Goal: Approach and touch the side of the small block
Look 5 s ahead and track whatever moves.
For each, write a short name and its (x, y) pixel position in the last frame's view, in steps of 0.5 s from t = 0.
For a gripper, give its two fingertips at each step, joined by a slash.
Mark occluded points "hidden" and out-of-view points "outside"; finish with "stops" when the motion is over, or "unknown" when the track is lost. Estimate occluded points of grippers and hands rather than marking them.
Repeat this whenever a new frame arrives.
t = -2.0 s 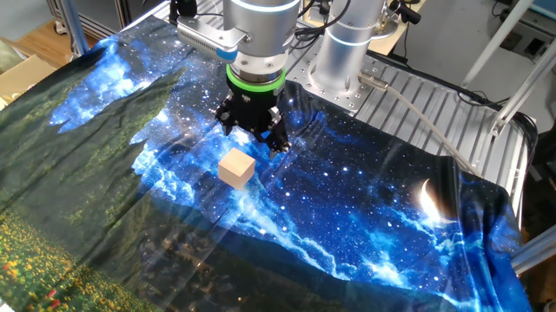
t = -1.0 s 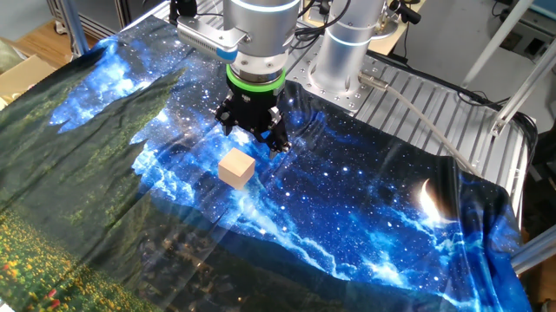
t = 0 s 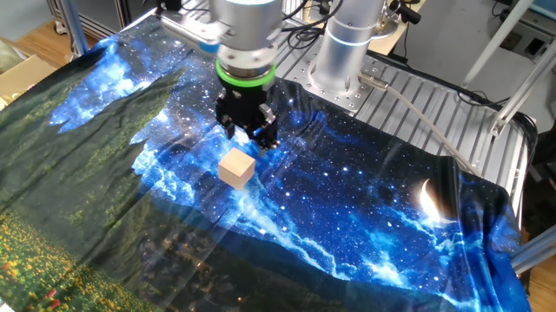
gripper: (245, 149)/(245, 148) (244, 149)/(243, 149) (244, 149)/(243, 149) (244, 149)/(243, 149) (244, 149)/(243, 149) (224, 151)/(224, 151) (225, 151)/(225, 151) (226, 157)/(226, 157) (225, 163)/(225, 163) (216, 164)/(216, 164) (211, 163)/(211, 163)

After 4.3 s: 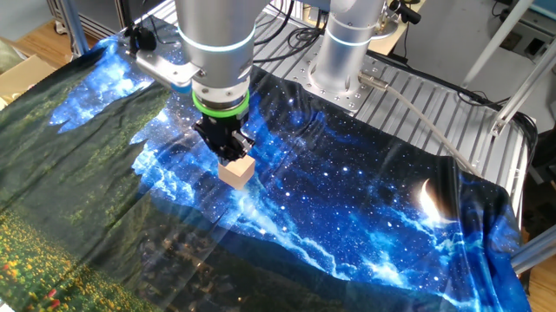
gripper: (225, 163)/(225, 163) (218, 164)/(218, 164) (211, 163)/(211, 163) stops

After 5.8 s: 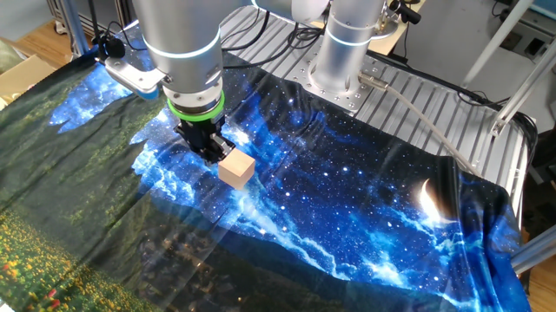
gripper: (210, 164)/(210, 164) (207, 164)/(207, 164) (206, 159)/(206, 159) (208, 155)/(208, 155) (211, 149)/(211, 149) (212, 147)/(212, 147) (211, 150)/(211, 150) (212, 154)/(212, 154) (216, 156)/(216, 156) (218, 157)/(218, 157) (219, 160)/(219, 160)

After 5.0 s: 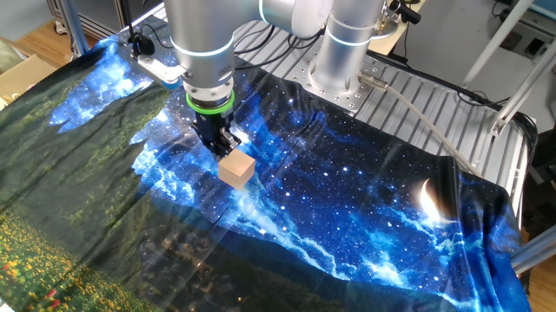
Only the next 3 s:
gripper: (219, 160)/(219, 160) (220, 162)/(220, 162) (225, 161)/(225, 161) (221, 160)/(221, 160) (214, 156)/(214, 156) (212, 147)/(212, 147) (206, 138)/(206, 138)

